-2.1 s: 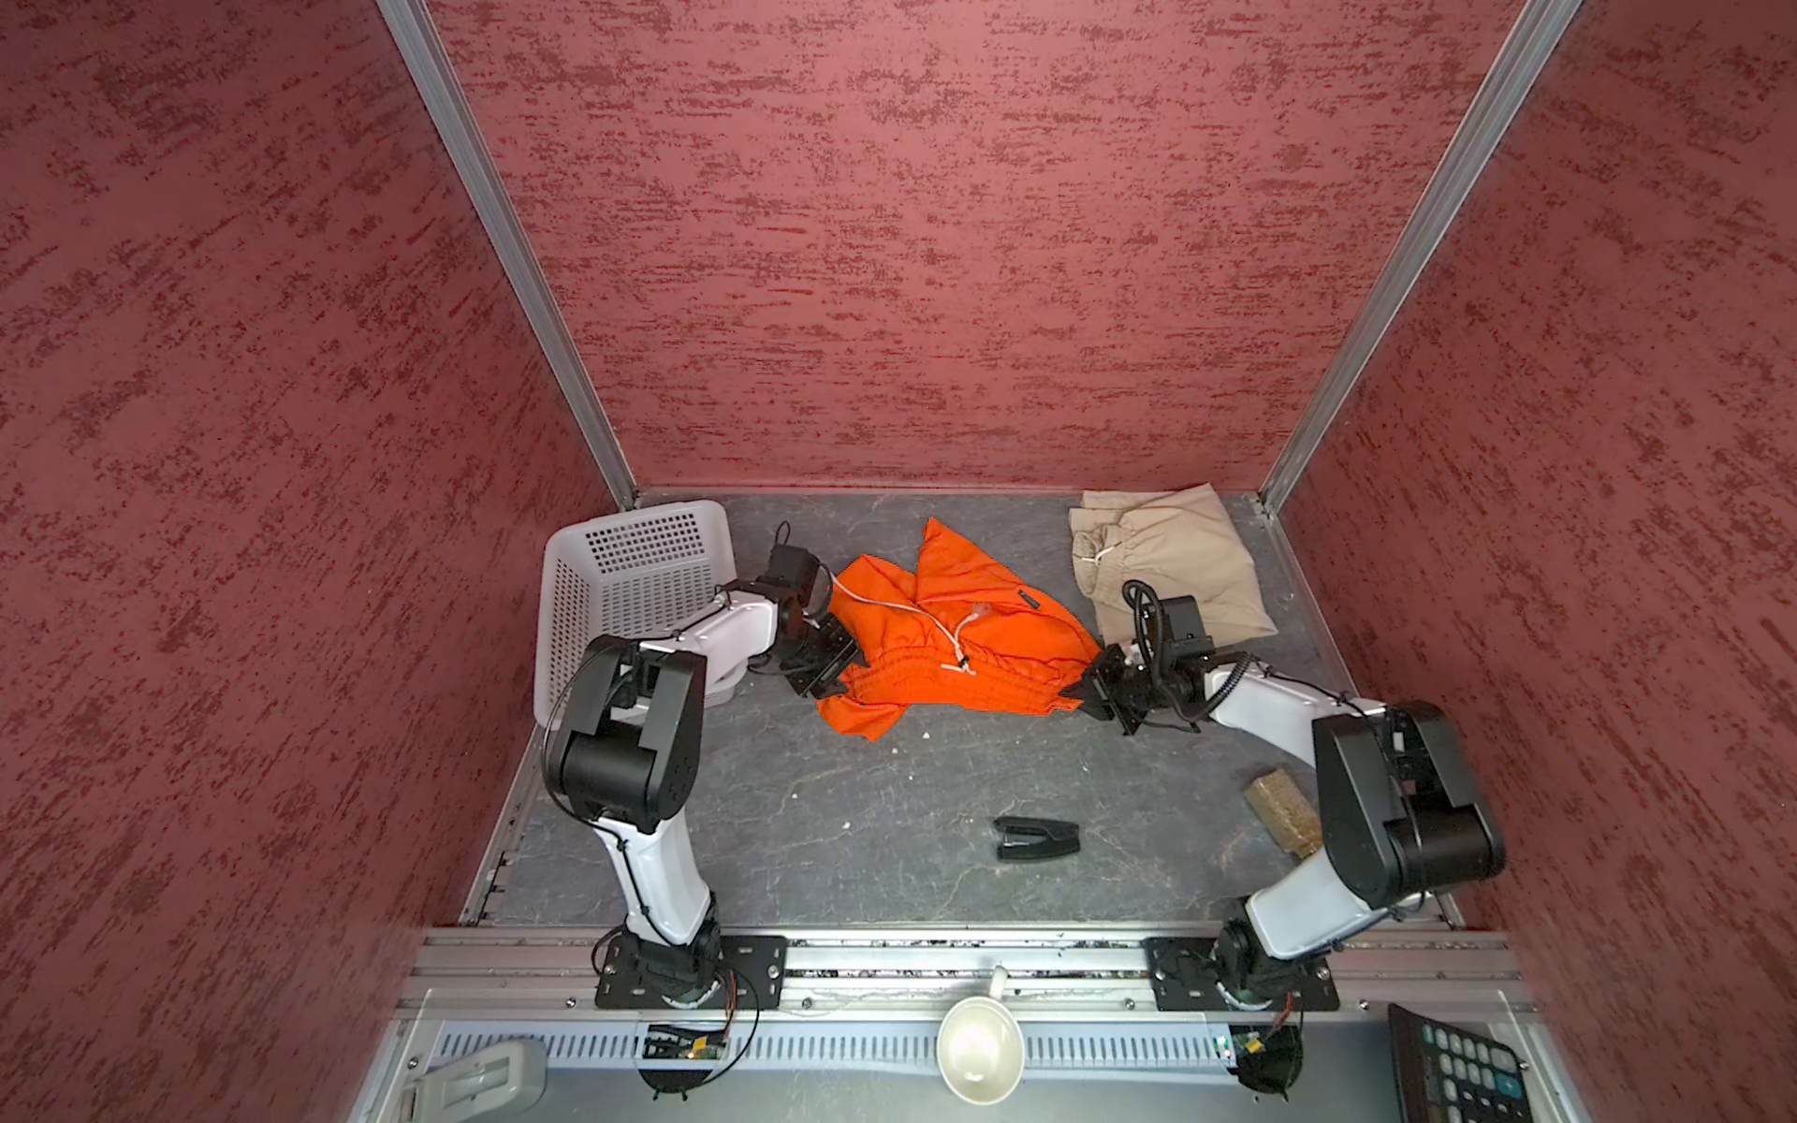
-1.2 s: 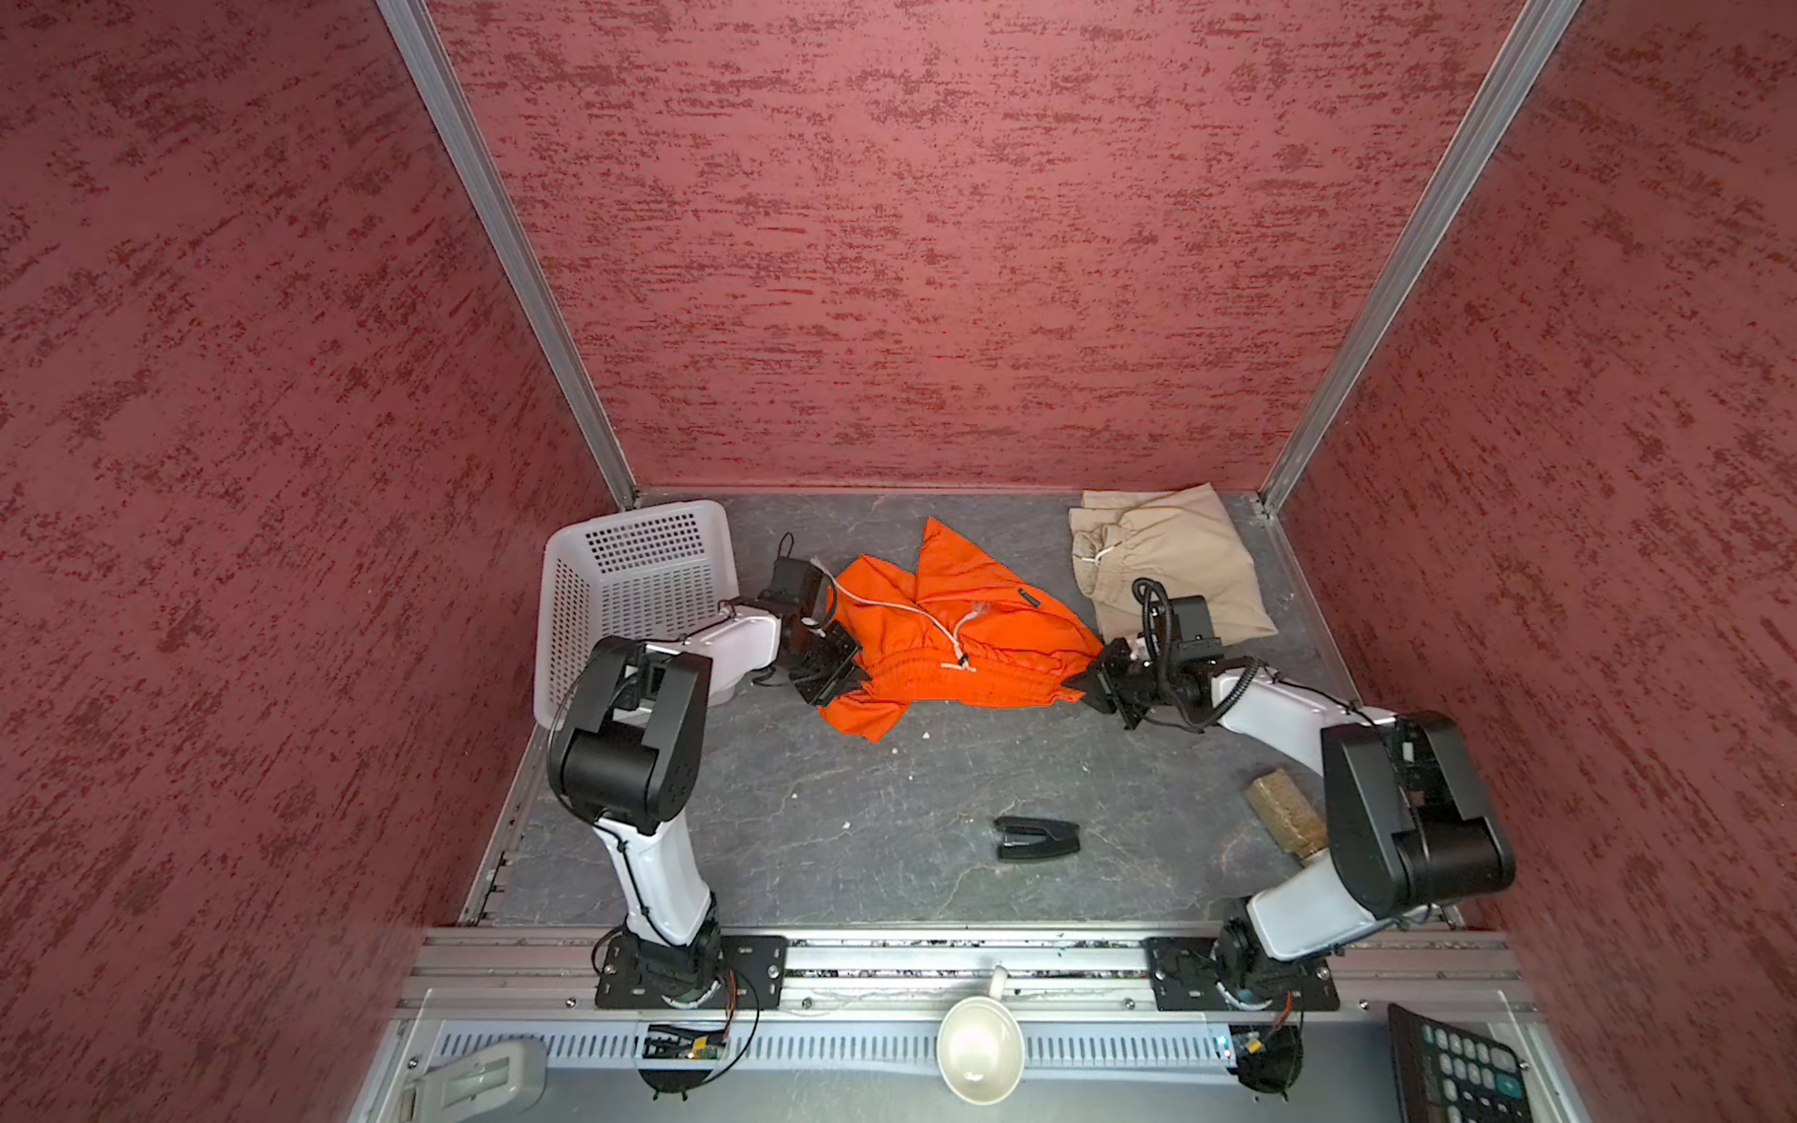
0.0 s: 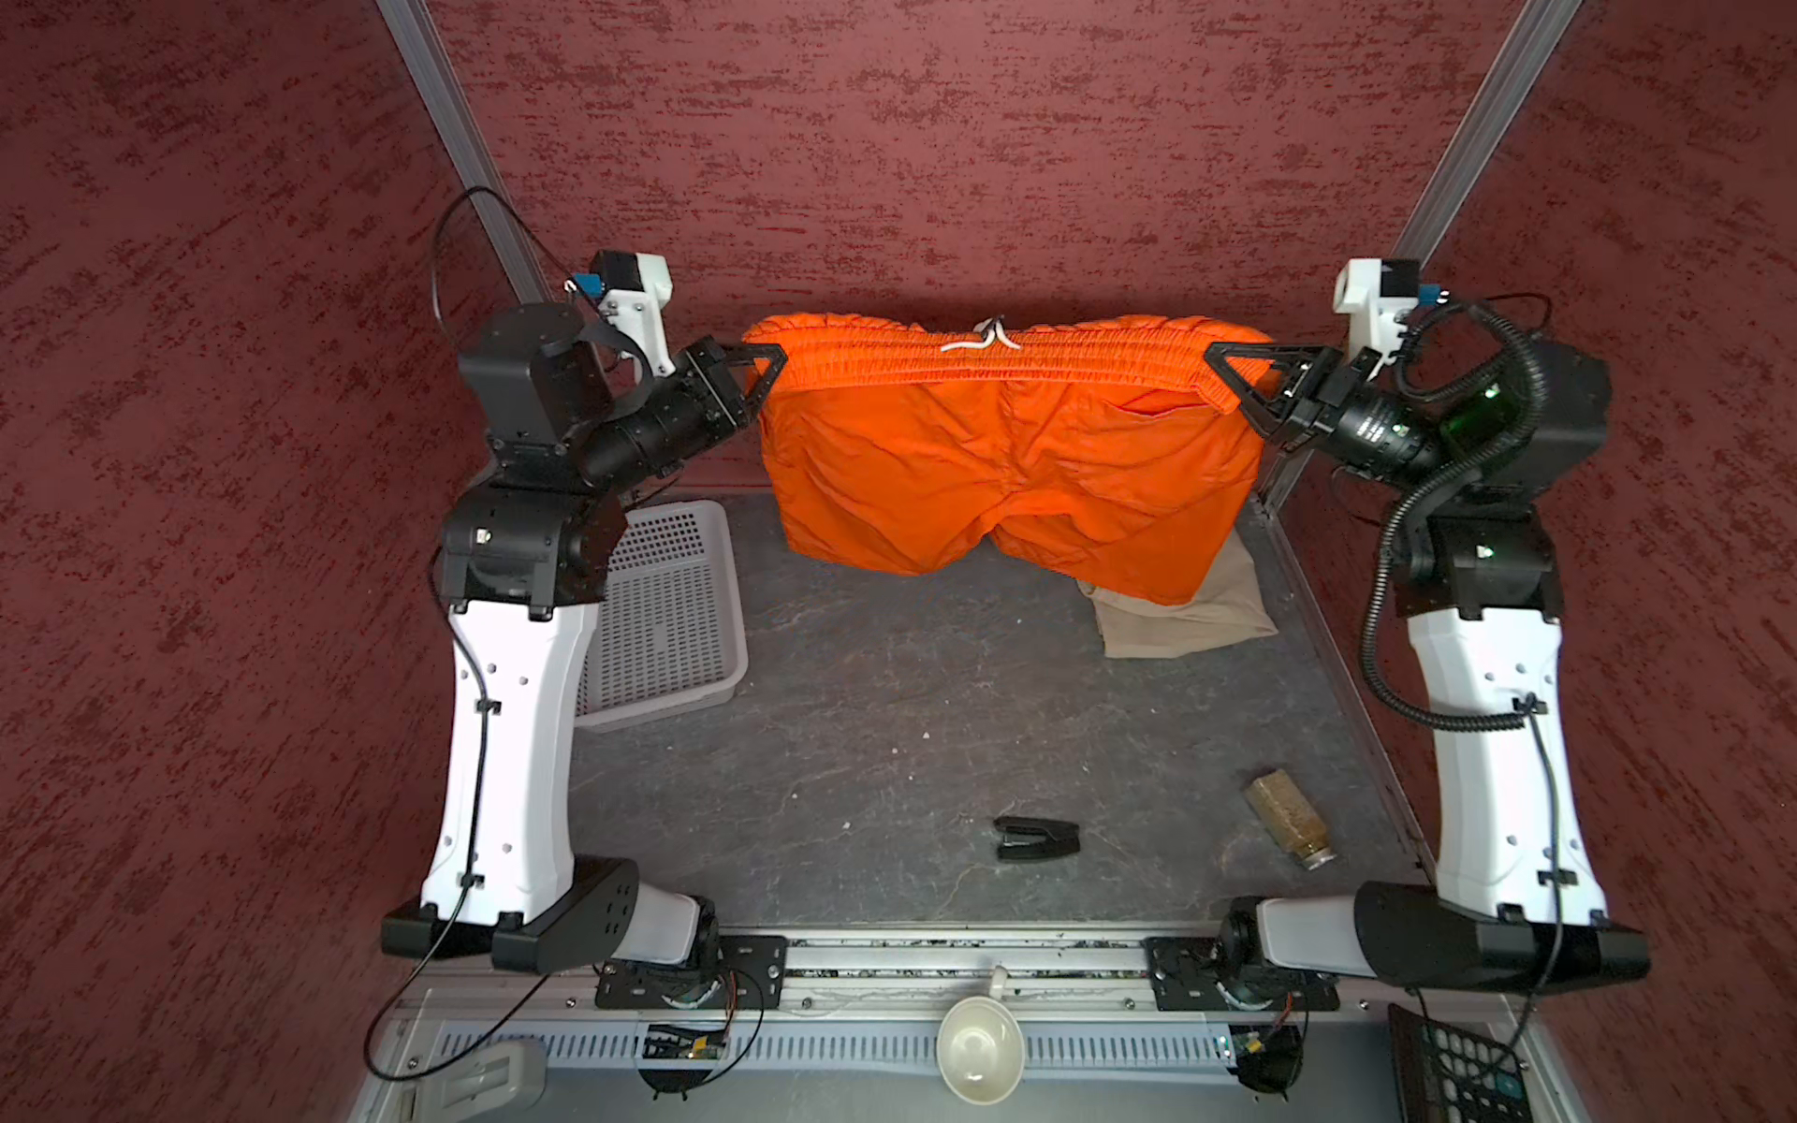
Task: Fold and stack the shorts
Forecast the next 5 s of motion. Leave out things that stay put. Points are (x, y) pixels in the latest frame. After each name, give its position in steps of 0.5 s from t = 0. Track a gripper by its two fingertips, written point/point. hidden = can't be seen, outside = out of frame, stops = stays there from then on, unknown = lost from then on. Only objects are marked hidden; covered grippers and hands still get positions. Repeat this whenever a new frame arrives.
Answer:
orange shorts: (1011, 446) (1005, 489) (977, 479) (966, 465) (966, 588) (968, 610) (970, 602) (989, 604) stops
robot's left gripper: (769, 354)/(772, 352) (768, 356)/(771, 354) (810, 311)/(812, 309) (831, 534)/(833, 532) (856, 694)/(859, 692) (897, 753)/(901, 752) (984, 731)/(987, 731) (1000, 740)/(1035, 747) (935, 668)/(970, 669) (1058, 694)/(1067, 728) (1062, 712)/(1064, 719)
robot's right gripper: (1220, 346)/(1219, 348) (1212, 357)/(1212, 360) (1132, 297)/(1132, 299) (1115, 514)/(1115, 517) (1109, 667)/(1110, 670) (1133, 683)/(1135, 686) (1145, 592)/(1148, 594) (1176, 547)/(1198, 559) (1181, 633)/(1203, 654) (1148, 669)/(1162, 694) (1138, 682)/(1150, 711)

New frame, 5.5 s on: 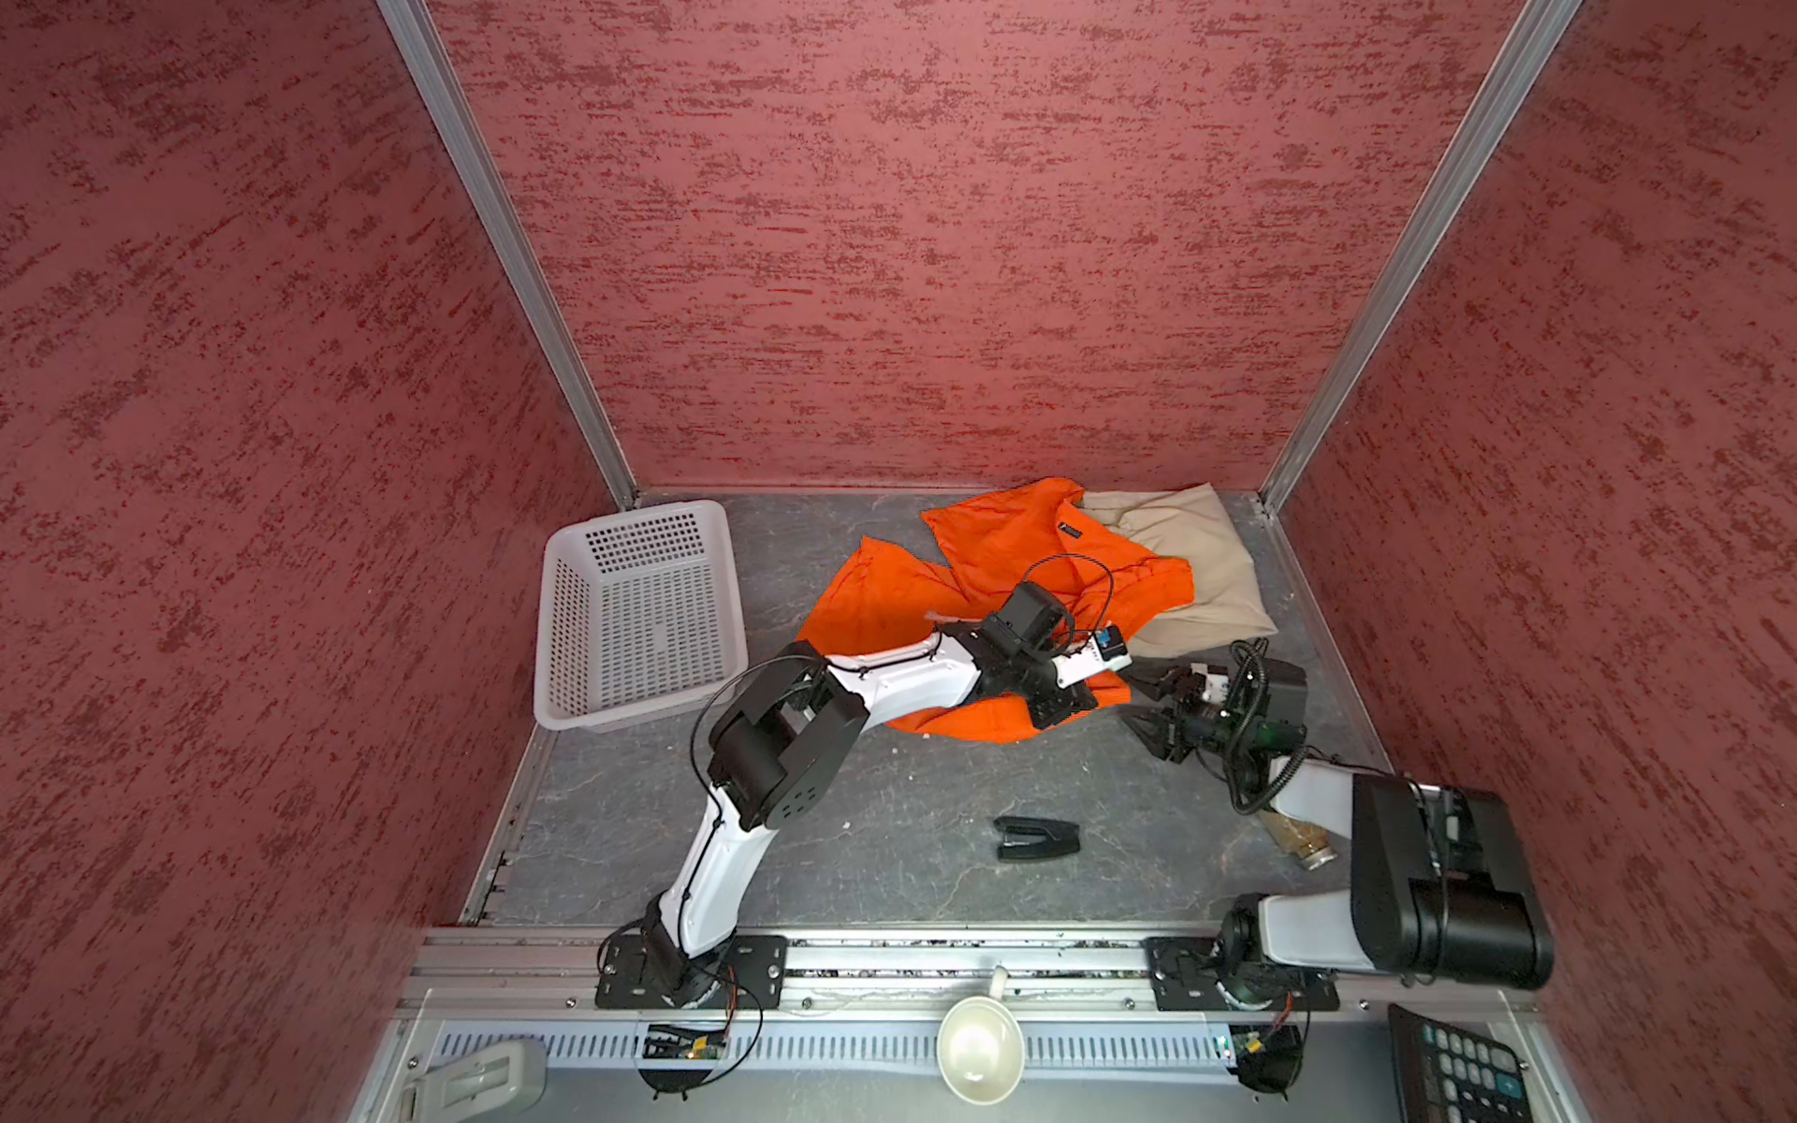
orange shorts: (997, 606) (997, 612) (1000, 632) (1002, 615) (1034, 573) (1080, 482) stops
robot's left gripper: (1094, 704)/(1095, 706) (1082, 696)/(1094, 725) (875, 630)/(908, 623) (924, 639)/(963, 645) (1004, 599)/(1043, 627) (985, 575)/(1028, 600) (943, 579)/(980, 598) (946, 582)/(972, 610) (969, 566)/(985, 598) (989, 598)/(999, 623) (1001, 621)/(1008, 641)
robot's right gripper: (1118, 672)/(1117, 708) (1100, 702)/(1100, 705) (1119, 730)/(1120, 732) (1133, 567)/(1133, 570) (1108, 441)/(1108, 444) (1141, 319)/(1141, 321) (1138, 292)/(1137, 294) (1122, 292)/(1122, 294) (1112, 311)/(1112, 313) (1116, 307)/(1116, 309) (1123, 299)/(1123, 301)

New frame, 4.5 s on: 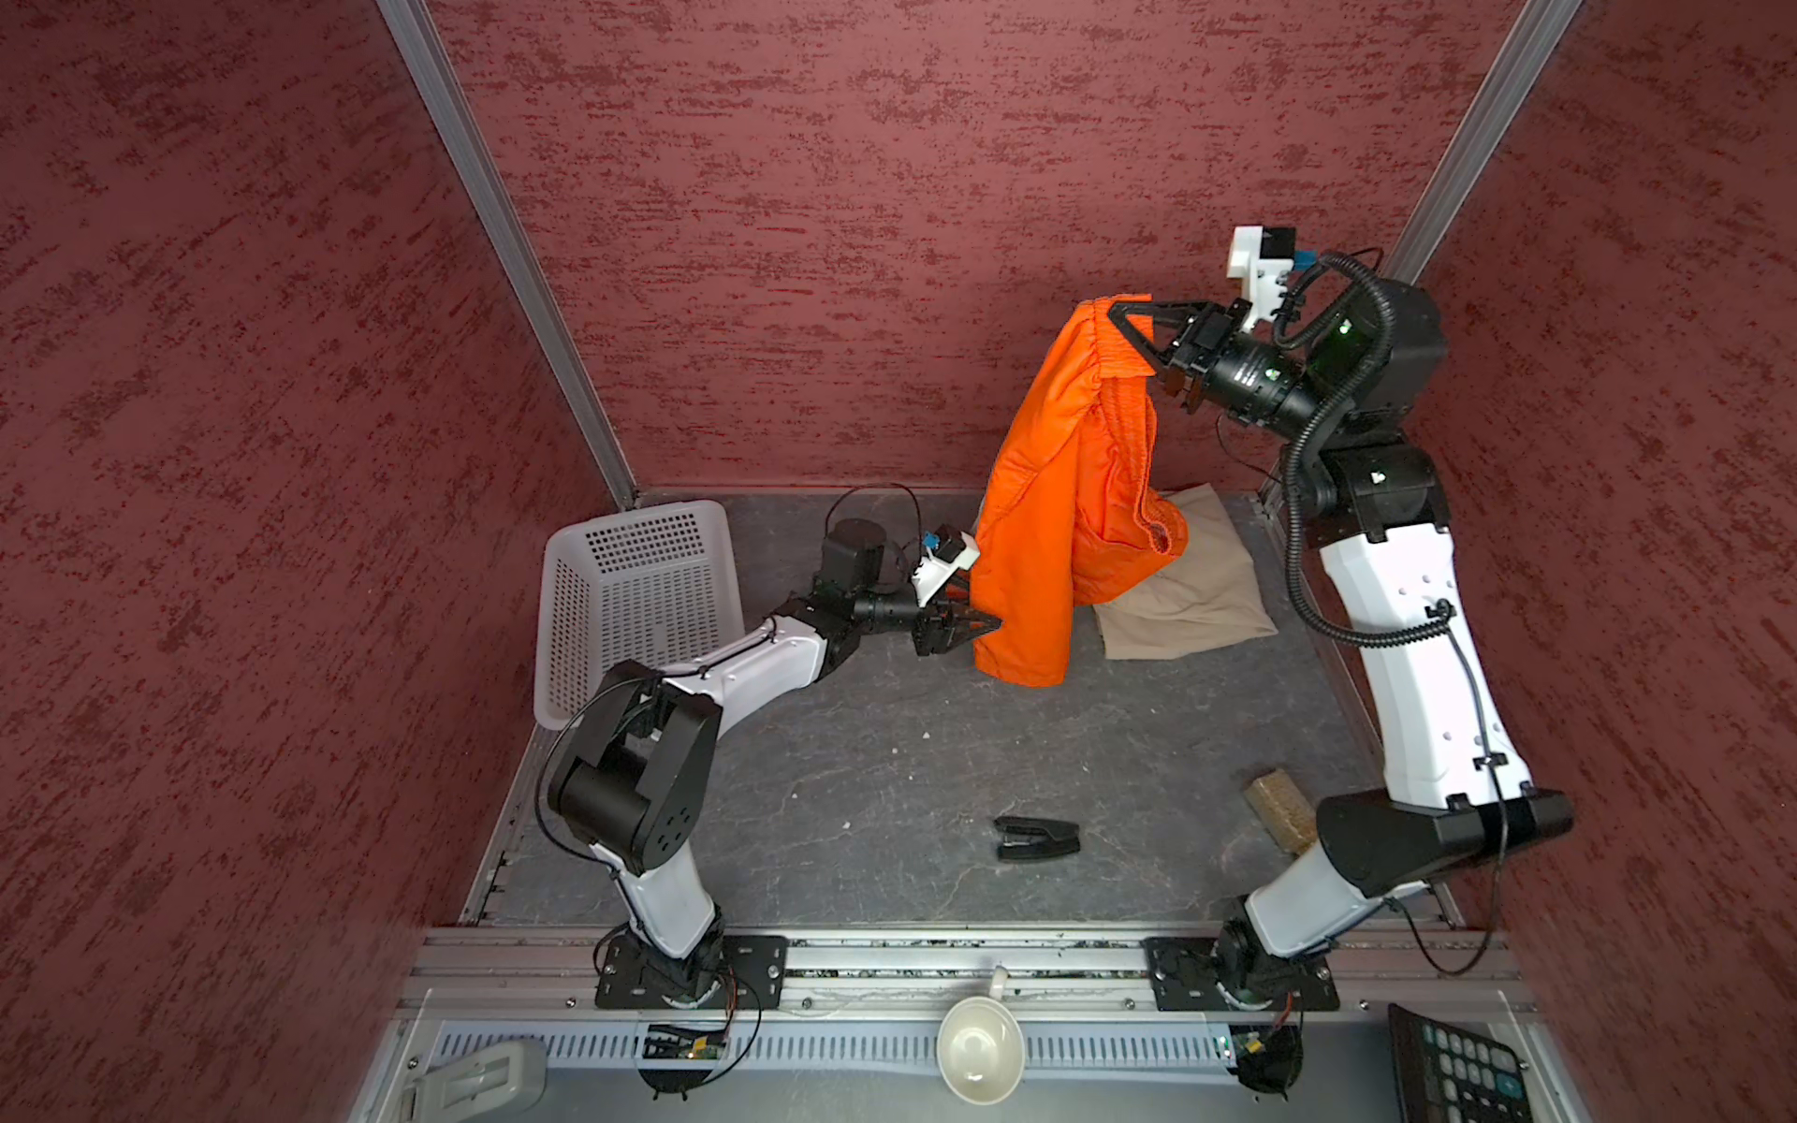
orange shorts: (1073, 494) (1078, 489) (1068, 504) (1049, 538) (1030, 573) (998, 570) (989, 489) (979, 588) (978, 677) (980, 662) (977, 640)
robot's left gripper: (989, 598)/(999, 623) (1001, 621)/(1008, 641) (988, 623)/(989, 624) (858, 529)/(859, 529) (800, 508)/(801, 509) (778, 467)/(778, 468) (782, 403)/(783, 404) (832, 690)/(832, 691) (806, 790)/(806, 791) (799, 668)/(799, 670) (839, 547)/(839, 548)
robot's right gripper: (1116, 307)/(1116, 309) (1123, 299)/(1123, 301) (1166, 321)/(1166, 323) (1167, 424)/(1167, 427) (1189, 495)/(1189, 497) (1153, 499)/(1153, 502) (1140, 369)/(1141, 371) (1109, 683)/(1110, 685) (1132, 797)/(1133, 801) (1164, 726)/(1165, 730) (1170, 650)/(1171, 653)

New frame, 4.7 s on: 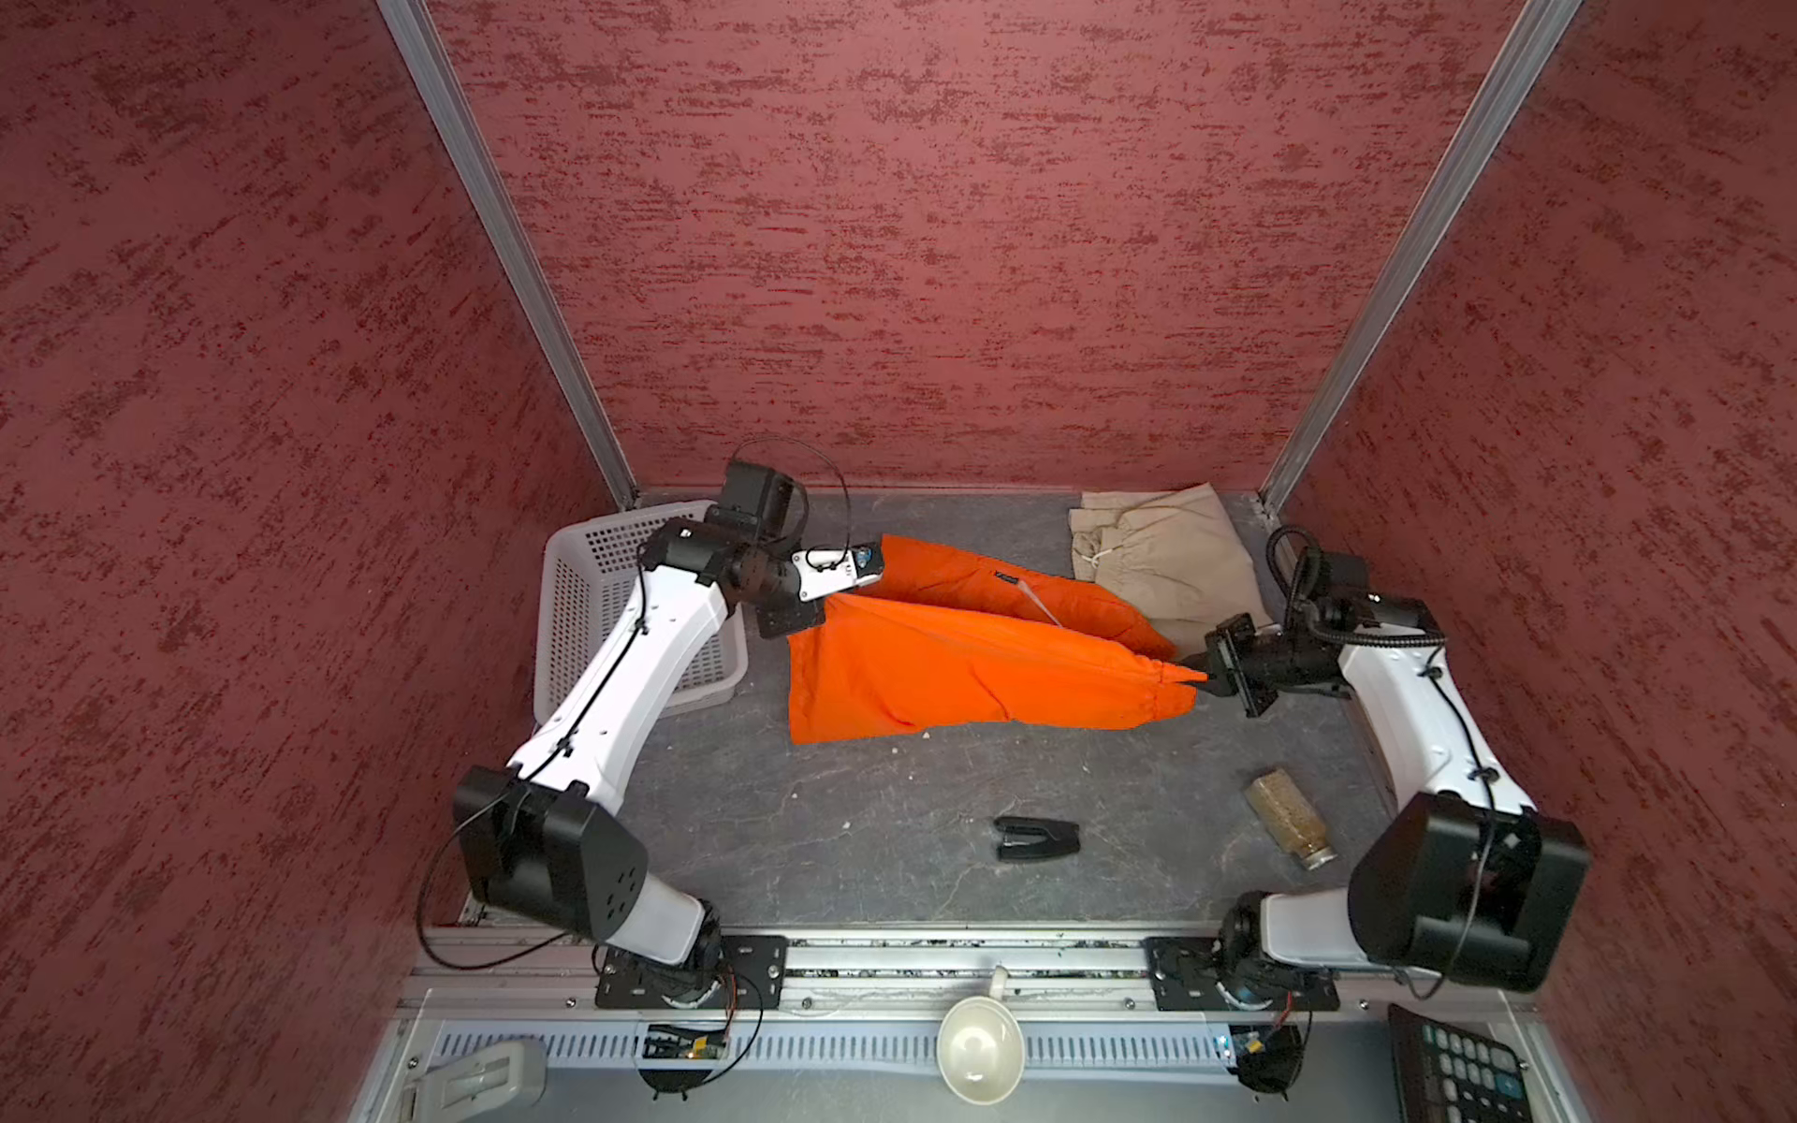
orange shorts: (974, 649) (979, 632) (984, 619) (985, 611) (1000, 618) (1000, 614) (997, 609) (991, 629) (988, 688) stops
robot's left gripper: (816, 599)/(816, 600) (847, 528)/(848, 529) (861, 504)/(861, 505) (872, 482)/(872, 483) (875, 493)/(896, 530) (858, 505)/(889, 534) (880, 615)/(888, 617) (862, 668)/(867, 669) (838, 704)/(852, 704) (843, 726)/(852, 724) (807, 734)/(835, 725)
robot's right gripper: (1172, 673)/(1173, 676) (1170, 635)/(1171, 638) (1167, 608)/(1168, 611) (1161, 599)/(1161, 602) (1164, 566)/(1166, 589) (1201, 534)/(1207, 556) (1095, 649)/(1096, 649) (1098, 703)/(1098, 703) (1113, 723)/(1115, 726) (1074, 721)/(1075, 722) (1098, 722)/(1106, 734)

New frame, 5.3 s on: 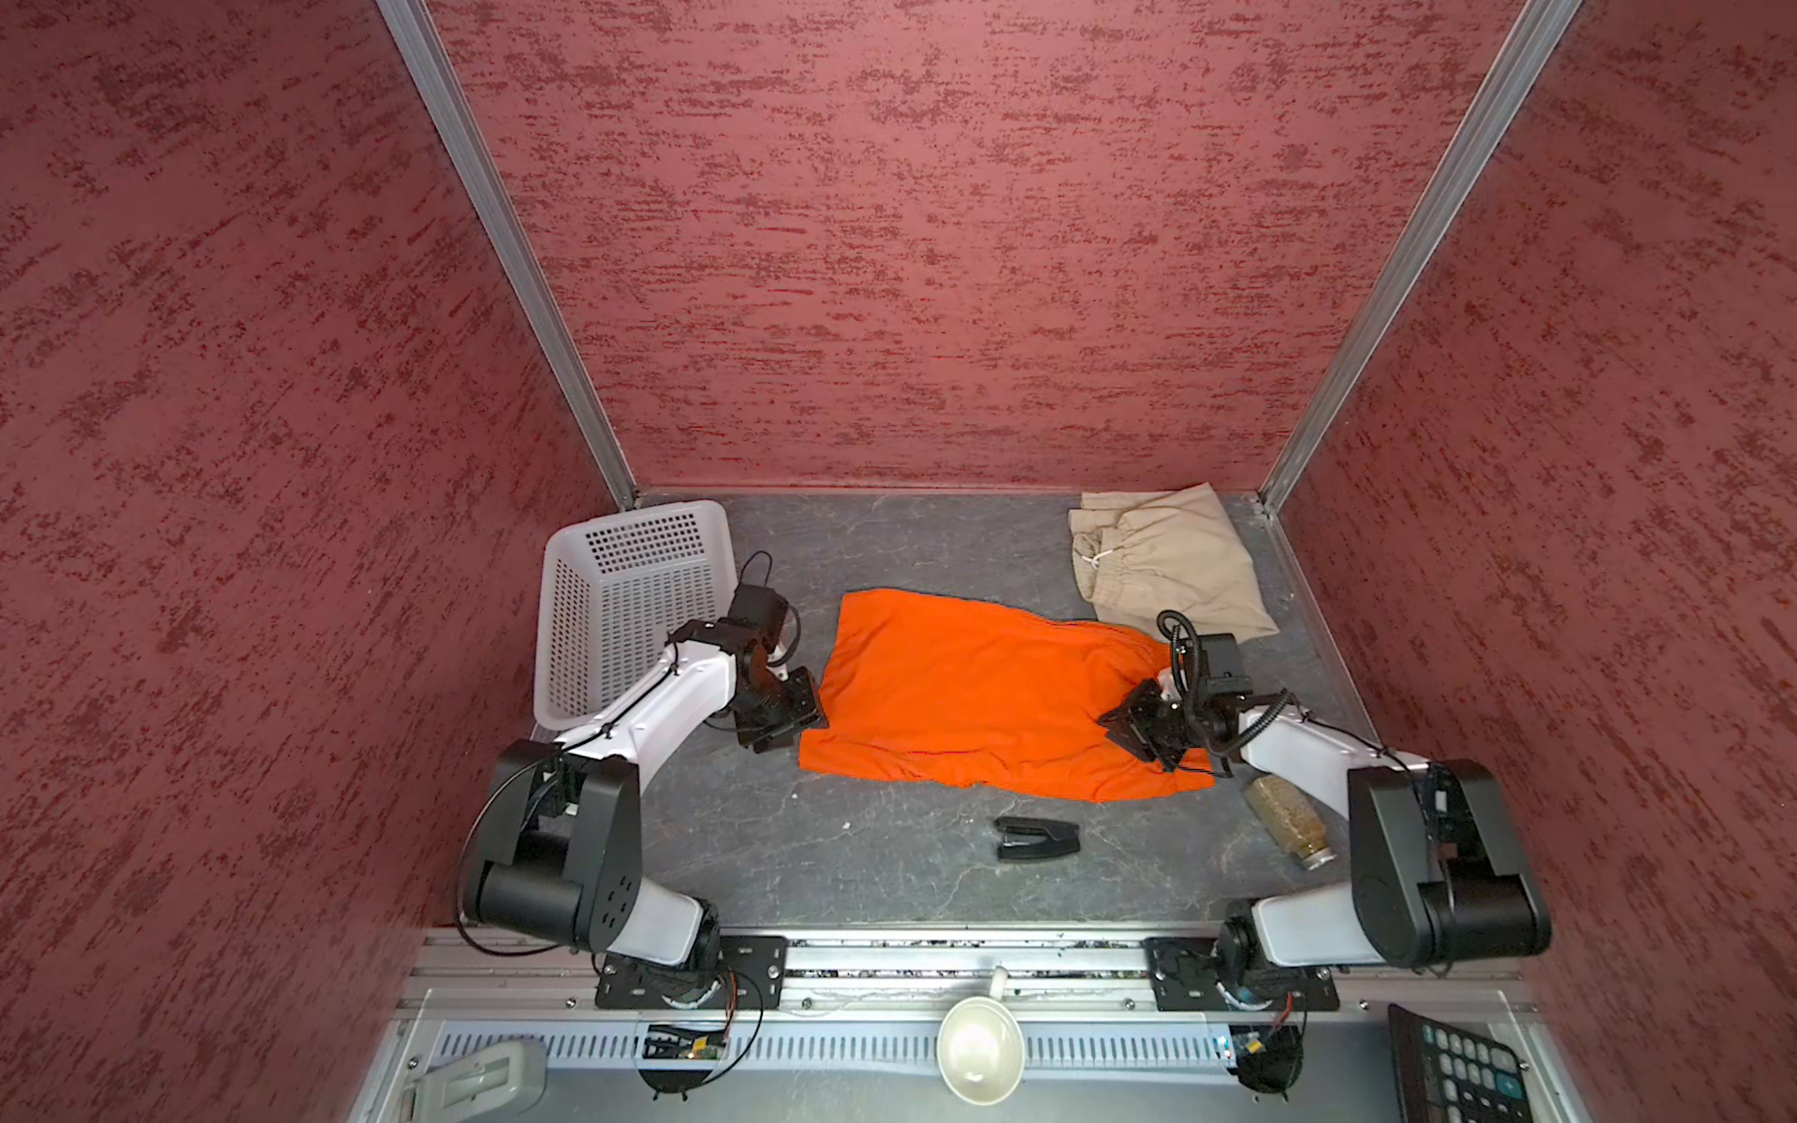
robot's left gripper: (794, 741)/(826, 726) (809, 765)/(810, 765) (778, 753)/(799, 746) (830, 670)/(862, 667) (859, 710)/(876, 709) (904, 612)/(931, 615) (1028, 648)/(1054, 664) (999, 681)/(1018, 690) (963, 691)/(976, 696) (942, 721)/(953, 725) (945, 715)/(956, 717)
robot's right gripper: (1098, 721)/(1107, 733) (1100, 741)/(1105, 747) (1098, 740)/(1108, 754) (1153, 684)/(1165, 701) (1113, 746)/(1123, 758) (1107, 661)/(1120, 678) (1131, 702)/(1142, 722) (1125, 716)/(1137, 736) (1127, 740)/(1139, 764) (1099, 742)/(1111, 766) (1096, 697)/(1098, 699)

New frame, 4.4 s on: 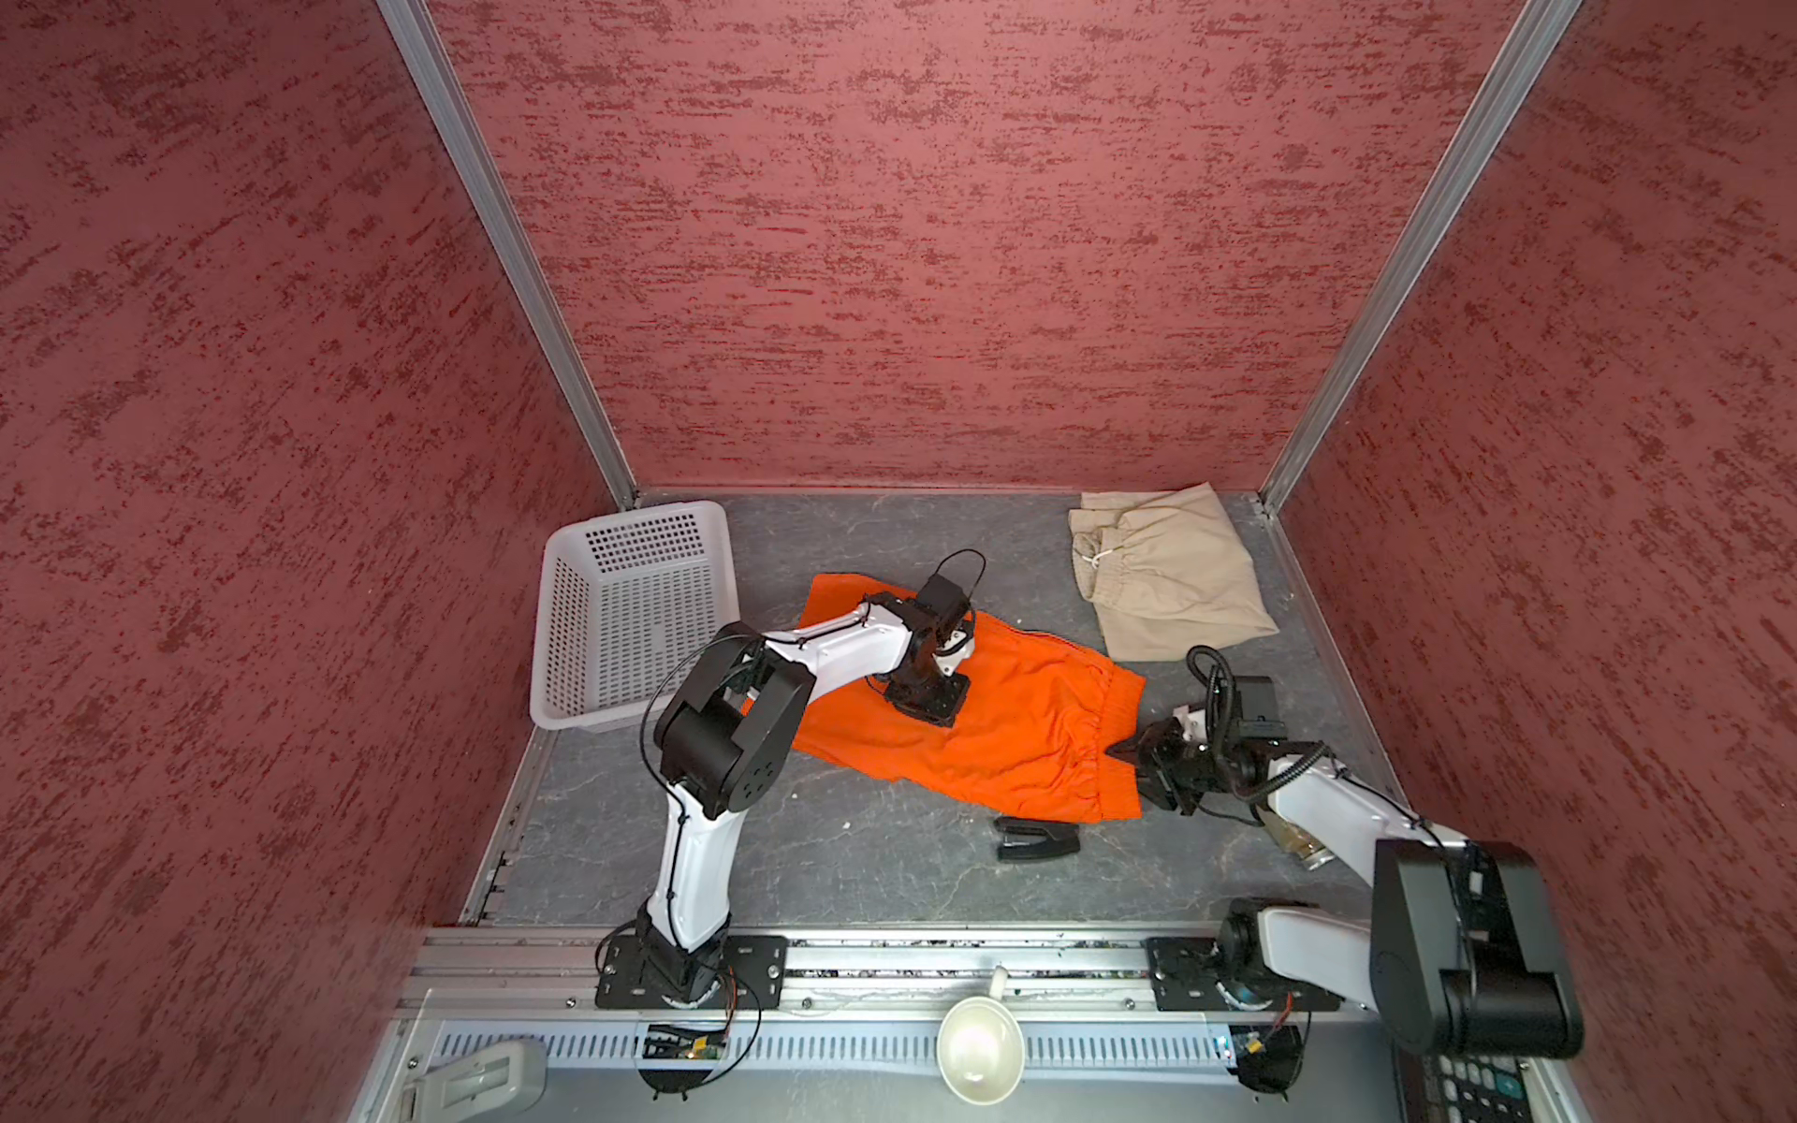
robot's left gripper: (941, 722)/(952, 725) (944, 717)/(955, 719) (946, 712)/(961, 714) (1009, 654)/(1043, 680) (1067, 694)/(1090, 743) (1086, 723)/(1089, 731) (1078, 718)/(1079, 721) (1075, 711)/(1076, 713) (1084, 703)/(1084, 705) (1104, 724)/(1107, 737) (1098, 710)/(1114, 756)
robot's right gripper: (1104, 751)/(1118, 776) (1094, 707)/(1095, 709) (1105, 735)/(1107, 737) (1094, 710)/(1095, 711) (1088, 696)/(1089, 697) (1086, 688)/(1089, 694) (1172, 680)/(1184, 718) (1153, 721)/(1156, 766) (1138, 710)/(1138, 736) (1123, 651)/(1123, 654) (1155, 657)/(1166, 688)

